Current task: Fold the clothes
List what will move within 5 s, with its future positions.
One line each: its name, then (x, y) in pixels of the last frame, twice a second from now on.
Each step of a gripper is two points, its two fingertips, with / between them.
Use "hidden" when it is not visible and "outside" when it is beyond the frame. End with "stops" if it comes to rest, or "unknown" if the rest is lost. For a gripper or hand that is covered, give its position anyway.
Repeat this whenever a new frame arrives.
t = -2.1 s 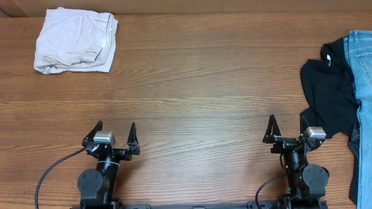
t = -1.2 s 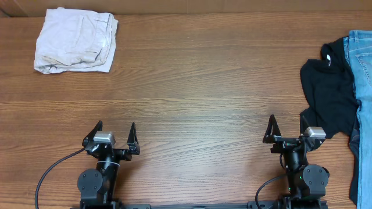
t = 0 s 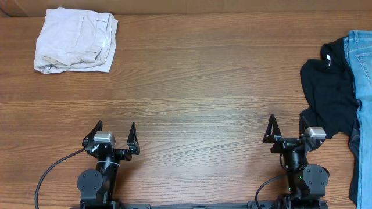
robot's right gripper: (271, 116)/(300, 117) (265, 118)/(281, 113) (279, 103)/(304, 99) (315, 35)/(348, 46) (363, 28)/outside (359, 43)/outside (347, 60)/outside (346, 61)/outside (349, 66)/outside (351, 65)/outside (354, 63)/(371, 68)

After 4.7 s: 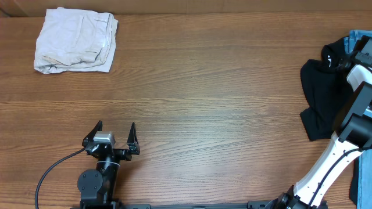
robot's right gripper: (352, 65)/outside (355, 64)/(371, 68) (355, 58)/outside (347, 54)/(370, 61) (348, 54)/(371, 61) (348, 59)/(371, 65) (360, 60)/(368, 62) (364, 57)/(371, 60) (368, 50)/outside (359, 47)/outside (354, 56)/(369, 61)

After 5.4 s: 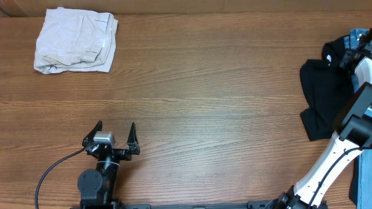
light blue jeans: (364, 110) (364, 110) (364, 110) (366, 110) (366, 105) (354, 109) (299, 116) (235, 124) (171, 131) (169, 134) (169, 134)
robot's right gripper: (350, 62)/(366, 66) (353, 65)/(365, 68) (361, 66)/(362, 67) (371, 60)/(371, 60) outside outside (237, 5)/(238, 5) (149, 47)/(150, 47) (108, 75)/(122, 71) (180, 42)/(199, 44) (270, 74)/(284, 79)

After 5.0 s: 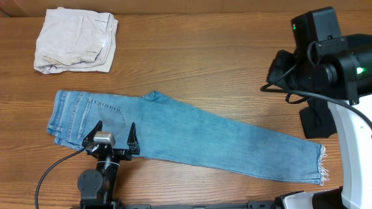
light blue jeans: (169, 134) (169, 134) (169, 134) (169, 134) (169, 134) (169, 134) (169, 134) (169, 134) (169, 127) (169, 118) (169, 115)
robot's right gripper: (270, 74)/(284, 79) (274, 101)/(286, 106) (273, 133)/(281, 138) (279, 142)/(279, 142) (276, 149)/(277, 149) (272, 146)/(272, 147) (268, 146)/(268, 146) (266, 143)/(266, 143) (258, 117)/(259, 117) (259, 104)/(259, 104) (275, 87)/(281, 91)

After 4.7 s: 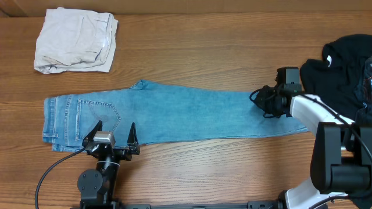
black garment with white tag: (339, 84) (339, 84) (339, 84) (339, 84) (340, 83) (344, 82) (346, 82) (347, 83) (349, 83) stops
robot's right gripper: (259, 103)/(259, 103) (301, 86)/(311, 95) (333, 103)/(333, 103) (318, 110)/(318, 110) (315, 111)/(315, 111) (347, 117)/(347, 117) outside (340, 94)/(340, 94) (327, 103)/(327, 103) (330, 93)/(330, 93) (352, 97)/(352, 97)

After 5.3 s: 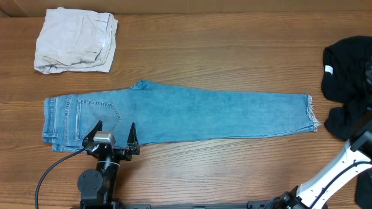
robot's right gripper: (371, 91)/(371, 91) (340, 105)/(340, 105) (346, 119)/(346, 119) outside (334, 81)/(354, 101) (304, 103)/(326, 116) (299, 109)/(319, 116) (292, 108)/(305, 112) (299, 110)/(299, 111) (304, 93)/(304, 93) (274, 95)/(274, 95)

